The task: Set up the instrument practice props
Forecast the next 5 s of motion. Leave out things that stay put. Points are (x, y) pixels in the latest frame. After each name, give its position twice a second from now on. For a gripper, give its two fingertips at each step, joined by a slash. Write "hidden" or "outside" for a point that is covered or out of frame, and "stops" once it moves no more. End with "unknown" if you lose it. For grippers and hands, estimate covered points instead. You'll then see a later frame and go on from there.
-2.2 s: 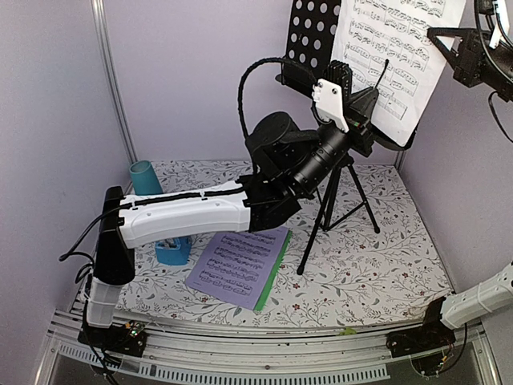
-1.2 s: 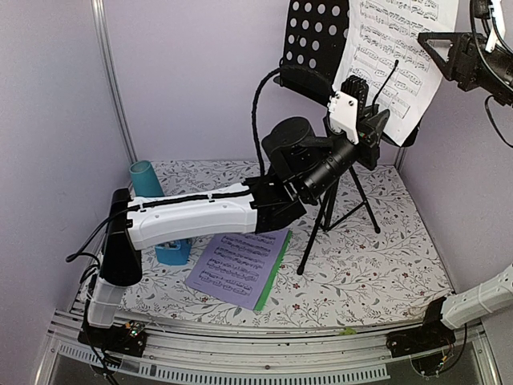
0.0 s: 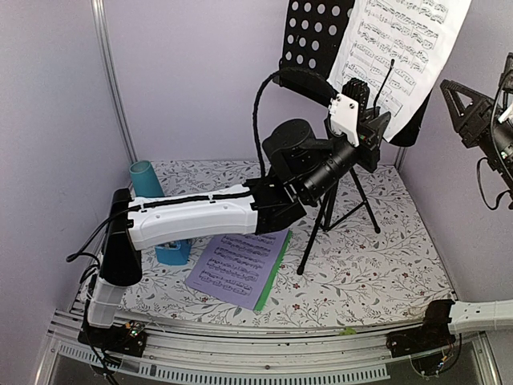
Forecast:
robot's left gripper: (379, 110)/(388, 116) (380, 110)/(389, 115) (380, 110)/(389, 115) (377, 111)/(388, 117) (371, 110)/(386, 120) (339, 98)/(374, 118) (286, 126)/(318, 141) (254, 182)/(280, 195) (242, 201)/(267, 212) (237, 200)/(262, 210) (235, 199)/(260, 208)
robot's right gripper: (438, 83)/(445, 84) (425, 78)/(431, 79) (435, 67)/(435, 67) (436, 69)/(439, 70) (433, 73)/(444, 78) (439, 96)/(454, 102) (385, 179)/(408, 175) (348, 231)/(374, 230) (318, 245)/(344, 250) (302, 247)/(329, 253) (303, 248)/(331, 253)

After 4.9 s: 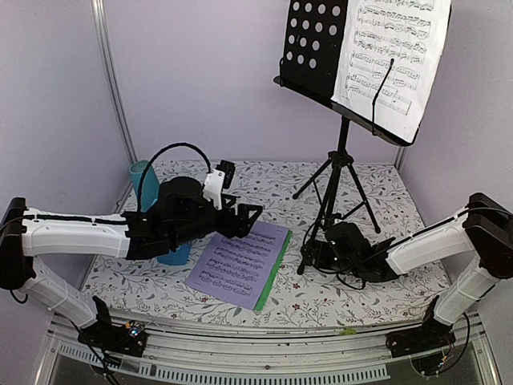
white sheet music: (390, 58) (398, 58) (411, 59) (416, 59) stops
purple sheet music: (240, 261) (240, 261) (240, 261) (240, 261) (240, 261) (240, 261) (241, 261) (247, 263) (252, 263) (256, 262) (258, 262)
black tripod music stand: (348, 124) (354, 125) (361, 125) (364, 126) stops
blue metronome: (171, 237) (171, 237) (170, 236) (168, 236) (163, 235) (156, 233) stops
robot's left gripper: (235, 199)/(260, 209) (236, 204)/(260, 214) (223, 225)/(247, 231) (204, 248)/(228, 251) (181, 250)/(205, 248) (204, 243)/(225, 243) (210, 242)/(224, 243) (216, 246)/(221, 247) (220, 250)/(223, 251) (223, 252)/(225, 252) (224, 253)/(226, 253)
robot's right gripper: (303, 248)/(330, 253) (314, 251)/(341, 258) (330, 254)/(356, 262) (327, 250)/(353, 257) (326, 244)/(352, 250) (330, 242)/(355, 248) (334, 238)/(359, 245) (330, 240)/(355, 245) (300, 266)/(319, 273) (286, 277)/(304, 285) (283, 275)/(298, 285)

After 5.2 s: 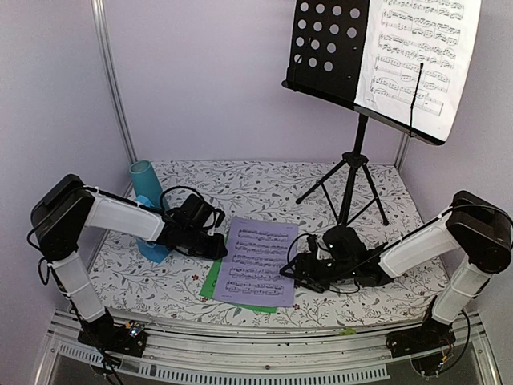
purple sheet music: (259, 262) (257, 261) (258, 261) (259, 248) (265, 208) (309, 125) (385, 67) (437, 41) (330, 54) (336, 50) (341, 54)
robot's left gripper: (224, 254)/(227, 254) (225, 254)/(227, 254) (225, 254)/(227, 255) (225, 250)/(229, 251) (232, 199)/(238, 199) (235, 126)/(243, 125) (308, 114)/(320, 118) (347, 108)/(363, 117) (317, 57)/(335, 64) (311, 42)/(329, 46) (265, 71)/(283, 75)
robot's right gripper: (281, 272)/(295, 281) (283, 265)/(289, 270) (280, 267)/(286, 270) (285, 260)/(285, 260) (281, 229)/(281, 229) (329, 136)/(329, 136) (424, 48)/(424, 48) (484, 13)/(484, 13) (363, 71)/(363, 71) (363, 67)/(363, 67) (378, 50)/(378, 50)

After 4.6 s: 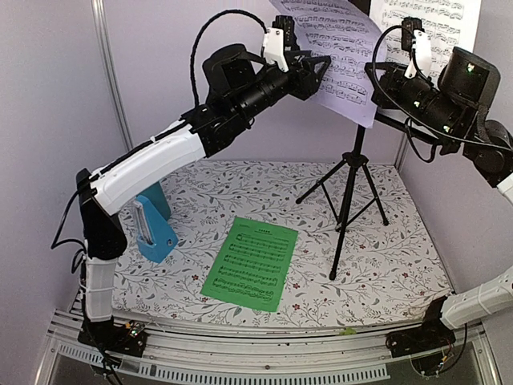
white sheet music: (418, 59) (418, 59) (418, 59) (418, 59) (420, 60) (433, 62) (448, 63) stops
purple sheet music: (337, 50) (343, 56) (344, 51) (348, 48) (357, 47) (361, 46) (355, 46) (357, 43) (368, 47) (381, 52) (369, 60)
black tripod music stand: (366, 126) (366, 126) (366, 126) (366, 126) (367, 126) (377, 127) (388, 129) stops
robot's left gripper: (308, 54)/(326, 59) (266, 84)/(283, 88) (314, 202)/(327, 210) (327, 248)/(336, 254) (336, 255)/(342, 260) (352, 259)/(356, 261) (364, 265)/(369, 269) (352, 247)/(361, 255) (325, 108)/(339, 114) (319, 81)/(335, 84) (317, 87)/(332, 92)
robot's right gripper: (367, 66)/(367, 66) (383, 40)/(383, 40) (383, 35)/(383, 35) (390, 34)/(390, 34) (399, 32)/(399, 32) (403, 31)/(403, 31) (396, 30)/(396, 30) (393, 31)/(393, 31) (402, 40)/(402, 40) (418, 37)/(418, 37) (415, 40)/(415, 40)

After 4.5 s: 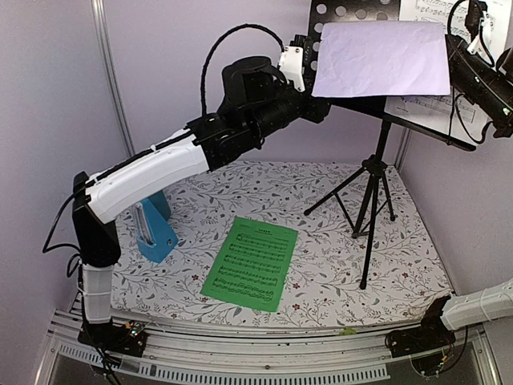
purple sheet music: (382, 52) (368, 60) (355, 69) (347, 81) (342, 96) (338, 111) (337, 123) (345, 105) (389, 54) (398, 33) (390, 40)
robot's left gripper: (319, 82)/(335, 85) (316, 85)/(331, 90) (277, 24)/(304, 32) (296, 64)/(310, 75) (288, 87)/(288, 87) (292, 96)/(292, 96) (297, 116)/(297, 116) (297, 94)/(302, 103) (302, 60)/(319, 65) (318, 75)/(334, 80) (315, 59)/(323, 60)
robot's right gripper: (418, 37)/(418, 37) (413, 42)/(413, 42) (400, 62)/(400, 62) (378, 113)/(378, 113) (378, 131)/(383, 126) (380, 116)/(387, 100) (371, 115)/(374, 104) (382, 84)/(382, 84) (433, 17)/(433, 17) (436, 6)/(436, 6) (423, 11)/(423, 11)

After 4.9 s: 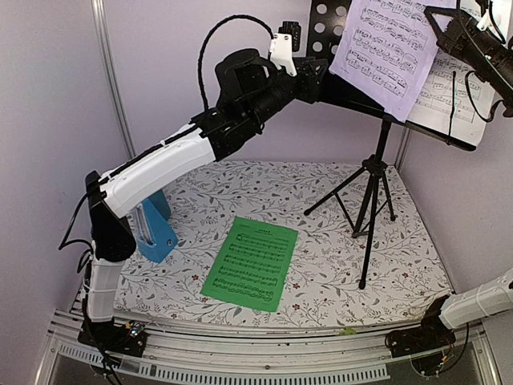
purple sheet music: (390, 40) (387, 41) (384, 42) (381, 43) (380, 43) (370, 43) (357, 42) (352, 40) (350, 40) (345, 39) (345, 39)
robot's left gripper: (314, 61)/(325, 64) (316, 60)/(325, 62) (316, 65)/(324, 67) (320, 67)/(321, 67) stops
robot's right gripper: (427, 10)/(427, 10) (410, 14)/(410, 14) (413, 15)/(413, 15) (416, 17)/(416, 17) (417, 19)/(417, 19) (407, 16)/(407, 16) (381, 17)/(381, 17) (370, 18)/(370, 18) (372, 16)/(372, 16) (367, 15)/(367, 15) (366, 16)/(366, 16)

